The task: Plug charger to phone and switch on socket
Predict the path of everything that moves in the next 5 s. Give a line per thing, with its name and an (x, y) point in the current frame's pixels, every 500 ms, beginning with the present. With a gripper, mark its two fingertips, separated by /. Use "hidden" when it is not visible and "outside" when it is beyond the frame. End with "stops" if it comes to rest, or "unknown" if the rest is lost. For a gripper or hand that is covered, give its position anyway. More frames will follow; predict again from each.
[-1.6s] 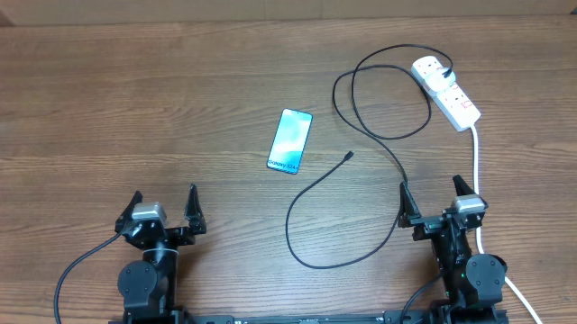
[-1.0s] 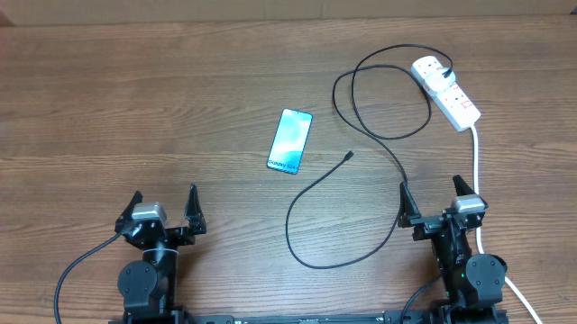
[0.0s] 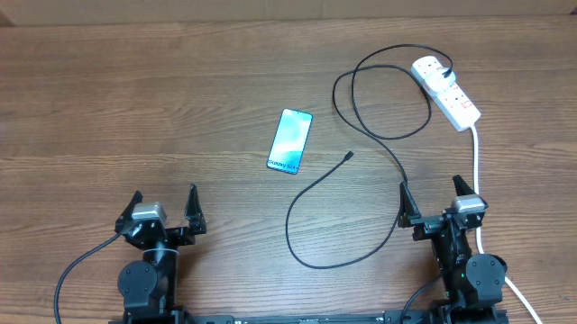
robot's left gripper: (143, 194)/(191, 188) (142, 189)/(190, 184) (96, 191)/(159, 195) (64, 118)/(141, 120) (150, 49)/(201, 56) (206, 56)/(258, 60) (252, 83)/(297, 92) (261, 123)/(302, 126) (267, 120)/(309, 126) (268, 116)/(310, 121) (269, 129)/(308, 134)

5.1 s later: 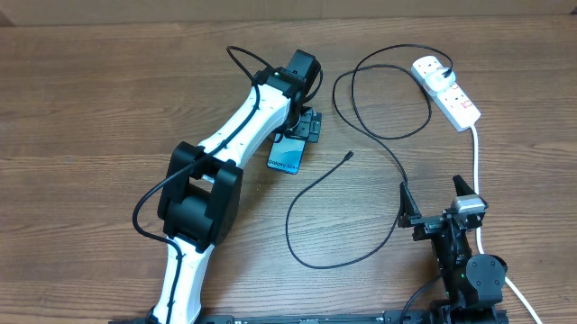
robot's left gripper: (270, 130)/(309, 135) (270, 130)/(310, 135) (269, 124)/(308, 129) (270, 125)/(309, 130) (271, 134)/(309, 140) (271, 140)/(307, 145) (272, 142)/(304, 147) (273, 144)/(303, 148) (274, 144)/(302, 148) (272, 147)/(299, 151) (272, 140)/(299, 144)

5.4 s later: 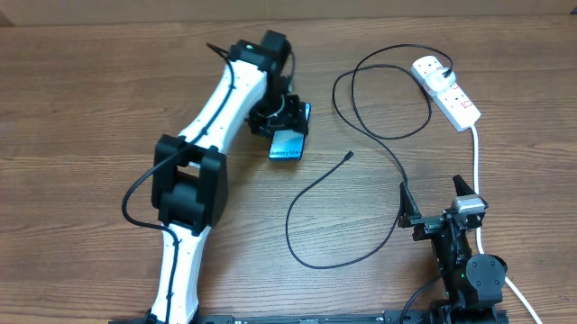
Galaxy smartphone with blue screen: (289, 131) (292, 124) (297, 119) (303, 113) (305, 119) (308, 137) (310, 148) stops
robot's left gripper: (277, 136)/(303, 133) (281, 132)/(305, 123) (288, 127)/(311, 116) (293, 120)/(314, 106) (293, 119)/(314, 103) (293, 116)/(314, 100) (281, 120)/(317, 115) (303, 122)/(339, 140) (296, 136)/(329, 157) (295, 139)/(324, 161) (294, 137)/(323, 159)
robot's right gripper: (406, 184)/(454, 177) (407, 183)/(456, 175) (413, 180)/(473, 161) (399, 85)/(448, 67) (317, 102)/(351, 108) (296, 112)/(324, 122) (343, 94)/(377, 114) (415, 72)/(445, 101) (426, 72)/(456, 103) stops

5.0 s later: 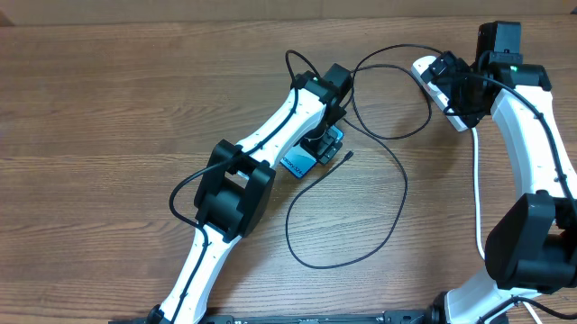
Galaxy smartphone with blue screen: (312, 148) (311, 148) (311, 149) (300, 142) (283, 136) (271, 132) (274, 121) (295, 97) (304, 82) (306, 79) (308, 77)
robot's left gripper: (294, 137)/(323, 158) (296, 140)/(323, 160) (298, 143)/(320, 158) (284, 140)/(309, 147) (267, 137)/(293, 136) (259, 138)/(284, 131) (267, 129)/(287, 115) (294, 107)/(306, 86) (303, 93)/(310, 68) stops
robot's right gripper: (426, 76)/(455, 107) (426, 76)/(455, 107) (426, 76)/(455, 107) (425, 76)/(454, 107) (413, 75)/(441, 106) (371, 80)/(405, 104) (363, 82)/(397, 106) (306, 87)/(342, 101) (302, 83)/(338, 96) (306, 79)/(326, 86) (304, 82)/(321, 86)

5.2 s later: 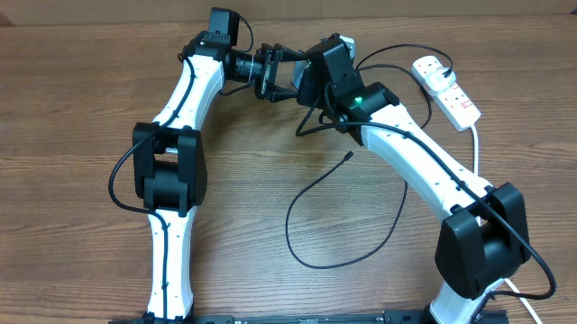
Galaxy smartphone with blue screen: (308, 76) (308, 76) (308, 76) (309, 75) (311, 74) (314, 66) (317, 58) (317, 60) (317, 63) stops
robot's left gripper: (304, 90)/(310, 63) (304, 90)/(310, 63) (304, 90)/(310, 63) (304, 90)/(310, 63) (304, 91)/(311, 57) (305, 84)/(311, 53) (305, 83)/(311, 55) (307, 74)/(310, 54) (306, 71)/(308, 58) stops
robot's right gripper: (308, 82)/(320, 85) (310, 83)/(319, 84) (312, 83)/(318, 84) (314, 84)/(315, 84) (319, 83)/(319, 83) (322, 83)/(322, 83) (315, 69)/(315, 69) (312, 74)/(312, 74) stops

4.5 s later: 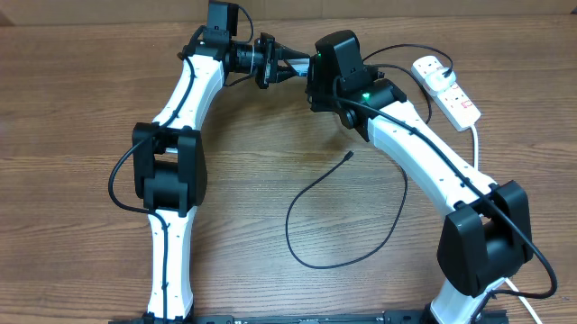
Galaxy smartphone with blue screen: (316, 66) (316, 66) (316, 66) (316, 65) (315, 64) (315, 63) (301, 56) (289, 50) (283, 47) (271, 38) (267, 39)
robot's left gripper: (306, 69)/(308, 60) (306, 68)/(307, 60) (306, 67)/(307, 61) (303, 66)/(304, 60) (303, 65)/(303, 60) (303, 63)/(303, 63) (299, 60)/(299, 59) (292, 47)/(292, 47) (273, 46)/(273, 46) (269, 33)/(270, 33) (267, 34)/(267, 34)
robot's right gripper: (312, 73)/(312, 74) (311, 70)/(311, 72) (309, 70)/(309, 72) (309, 70)/(309, 72) (308, 68)/(308, 70) (308, 65)/(307, 72) (296, 36)/(303, 67) (345, 42)/(376, 67) (360, 81)/(395, 96) (346, 86)/(383, 96) (343, 138)/(362, 146)

